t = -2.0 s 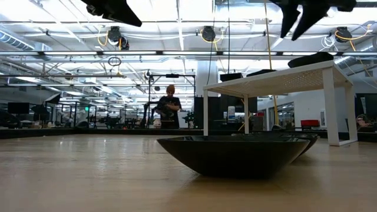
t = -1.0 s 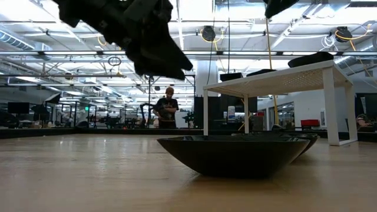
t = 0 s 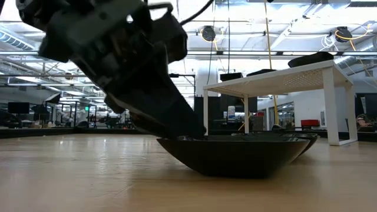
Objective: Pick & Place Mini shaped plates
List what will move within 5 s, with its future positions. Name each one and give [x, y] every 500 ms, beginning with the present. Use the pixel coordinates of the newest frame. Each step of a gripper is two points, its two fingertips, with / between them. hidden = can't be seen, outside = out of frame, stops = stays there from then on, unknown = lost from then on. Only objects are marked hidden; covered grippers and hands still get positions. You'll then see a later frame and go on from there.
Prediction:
black square mini plate: [233, 156] [231, 156] [214, 152] [194, 128] [183, 62] [188, 5] [194, 2] [193, 4] [192, 6] stops
robot's left gripper: [197, 143]/[199, 131] [197, 145]/[194, 134] [199, 140]/[200, 135] [189, 129]/[189, 129] [178, 38]/[178, 38] outside outside outside stops
robot's right gripper: outside outside outside outside outside [216, 2]/[220, 9] [213, 14]/[219, 21] [205, 14]/[209, 21] [206, 16]/[211, 23] [206, 16]/[211, 23] [207, 19]/[212, 25]

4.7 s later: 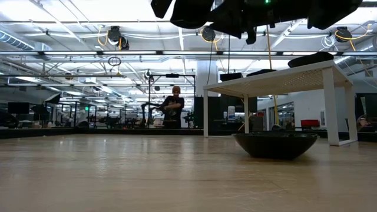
black square mini plate: [193, 8] [195, 6] [196, 6] [201, 4] [236, 7] [297, 19] [312, 33] [307, 41] [309, 58] stops
robot's left gripper: outside outside outside outside [155, 24]/[163, 33] [166, 49]/[171, 50] [166, 53]/[170, 53] [167, 53]/[170, 53] [167, 54]/[169, 53] [173, 47]/[173, 43] [219, 63]/[221, 51]
robot's right gripper: [206, 17]/[211, 24] [207, 18]/[211, 23] [208, 18]/[208, 18] [210, 13]/[210, 13] [240, 0]/[240, 0] [313, 17]/[313, 17] [332, 36]/[332, 36] [321, 43]/[321, 43] [317, 44]/[321, 46] [267, 6]/[269, 14] outside

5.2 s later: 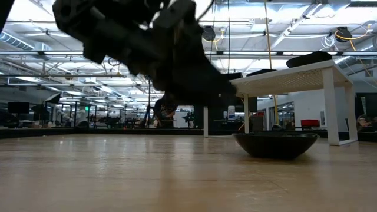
black square mini plate: [275, 145] [290, 146] [305, 146] [310, 147] [310, 147] [310, 147] [310, 147] [284, 141] [252, 141] [231, 144] [226, 142]
robot's left gripper: [228, 102]/[233, 89] [255, 127]/[269, 112] [252, 132]/[266, 119] [250, 135]/[263, 124] [251, 129]/[262, 121] [274, 73]/[274, 73] [283, 96]/[283, 96] [267, 144]/[267, 144] [208, 127]/[208, 127] [186, 115]/[192, 112] [184, 149]/[211, 141]

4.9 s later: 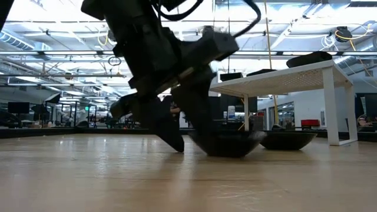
black square mini plate: [227, 143] [224, 140] [210, 64] [195, 24] [193, 19] [196, 16] [199, 12] [210, 17] [251, 6] [301, 24] [307, 43]
robot's left gripper: [183, 149]/[208, 142] [191, 147]/[201, 144] [195, 62]/[196, 62] [178, 13]/[178, 13] [182, 10]/[182, 10] [188, 5]/[188, 5] [188, 3]/[189, 3] outside outside [138, 40]/[151, 46] [133, 64]/[145, 71]
robot's right gripper: outside outside outside outside/[228, 5] [212, 11]/[216, 15] [208, 11]/[210, 15] [211, 16]/[211, 16] [213, 19]/[213, 19] [258, 8]/[258, 8] [311, 24]/[311, 24] [320, 46]/[320, 46]

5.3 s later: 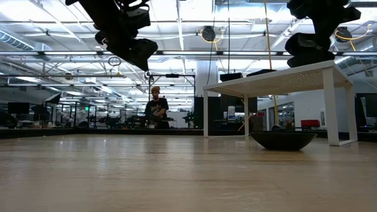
black square mini plate: [307, 45] [311, 55] stops
black square mini plate: [283, 140] [283, 140] [283, 140] [283, 140] [283, 140] [281, 140] [281, 140] [279, 139] [262, 118] [220, 55] [215, 47]
robot's left gripper: [136, 64]/[147, 69] [139, 63]/[150, 69] [173, 71]/[182, 69] [237, 111]/[252, 106] [243, 128]/[260, 122] [242, 138]/[261, 134] [248, 134]/[263, 129] [254, 134]/[256, 133] [250, 105]/[250, 105] [205, 31]/[205, 31] [199, 22]/[200, 22]
robot's right gripper: [318, 48]/[318, 48] [317, 44]/[322, 48] [289, 7]/[292, 16] outside outside outside outside outside outside outside/[246, 5] [219, 21]/[220, 24]

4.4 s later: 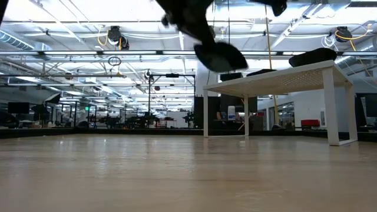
black square mini plate: [220, 57] [216, 49] [212, 40] [214, 29] [270, 21] [305, 27] [313, 45] [313, 54] [312, 57] stops
robot's left gripper: [213, 45]/[213, 45] [200, 22]/[200, 22] [200, 20]/[200, 20] [209, 8]/[210, 8] outside [163, 14]/[165, 14] [150, 25]/[151, 25] [142, 30]/[144, 30] [118, 13]/[119, 13] outside [103, 5]/[102, 3]
robot's right gripper: outside [221, 22]/[221, 25] [216, 25]/[216, 27] [217, 23]/[217, 23] [257, 18]/[257, 19] [315, 32]/[315, 32] [318, 47]/[319, 47] [305, 41]/[312, 45] [312, 11]/[315, 20] [318, 8]/[319, 17] outside

